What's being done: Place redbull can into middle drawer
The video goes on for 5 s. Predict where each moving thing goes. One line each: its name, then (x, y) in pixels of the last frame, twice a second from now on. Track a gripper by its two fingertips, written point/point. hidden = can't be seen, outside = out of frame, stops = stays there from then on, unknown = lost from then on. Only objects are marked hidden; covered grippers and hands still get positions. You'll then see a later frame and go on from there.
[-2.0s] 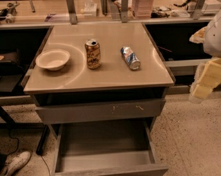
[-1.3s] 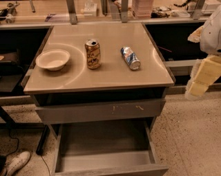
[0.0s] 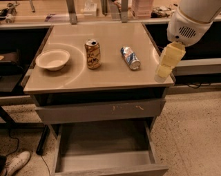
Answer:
robot gripper with yellow fingers: (159, 80)/(171, 35) (143, 66)/(163, 33) (127, 52)/(154, 30) (125, 52)/(151, 31) (118, 54)/(146, 37) (118, 58)/(148, 43) (120, 60)/(150, 46) (119, 63)/(148, 50) (122, 64)/(146, 53) (124, 66)/(144, 56) (125, 66)/(142, 58)

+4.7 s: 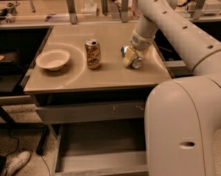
blue and silver Red Bull can: (132, 57) (130, 57) (128, 57) (136, 56) (142, 59) (147, 66) (150, 78) (152, 86) (148, 95) (140, 110) (133, 124)
robot gripper with yellow fingers: (125, 66)/(144, 57) (125, 65)/(141, 58) (126, 65)/(137, 58) (134, 65)/(146, 58) (140, 69)/(152, 61) (144, 75)/(157, 67) (147, 88)/(160, 79) (149, 97)/(162, 87) (144, 106)/(157, 97) (137, 120)/(150, 112) (129, 134)/(142, 128)

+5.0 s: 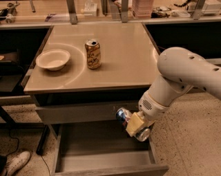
blue and silver Red Bull can: (133, 124) (127, 131) (121, 137) (120, 139) (117, 144) (116, 146) (113, 146) (110, 147) (109, 148) (108, 149) (107, 149)
robot gripper with yellow fingers: (129, 134)/(142, 128) (123, 140)/(135, 134) (117, 146)/(128, 140) (116, 147)/(127, 142) (113, 152)/(123, 147) (111, 152)/(122, 148) (108, 152)/(119, 148) (105, 152)/(115, 149) (103, 153)/(114, 150) (102, 153)/(113, 151) (101, 153)/(112, 152)

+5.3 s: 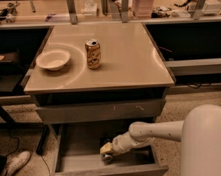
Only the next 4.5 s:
blue and silver Red Bull can: (106, 150) (107, 150) (107, 150) (103, 151) (89, 152) stops
robot gripper with yellow fingers: (101, 153)/(112, 152) (100, 153)/(112, 152) (99, 153)/(113, 152) (97, 151)/(115, 153) (93, 148)/(118, 155) (93, 146)/(119, 155) (92, 144)/(121, 154) (97, 140)/(128, 155) (109, 138)/(139, 159) (120, 137)/(149, 164)

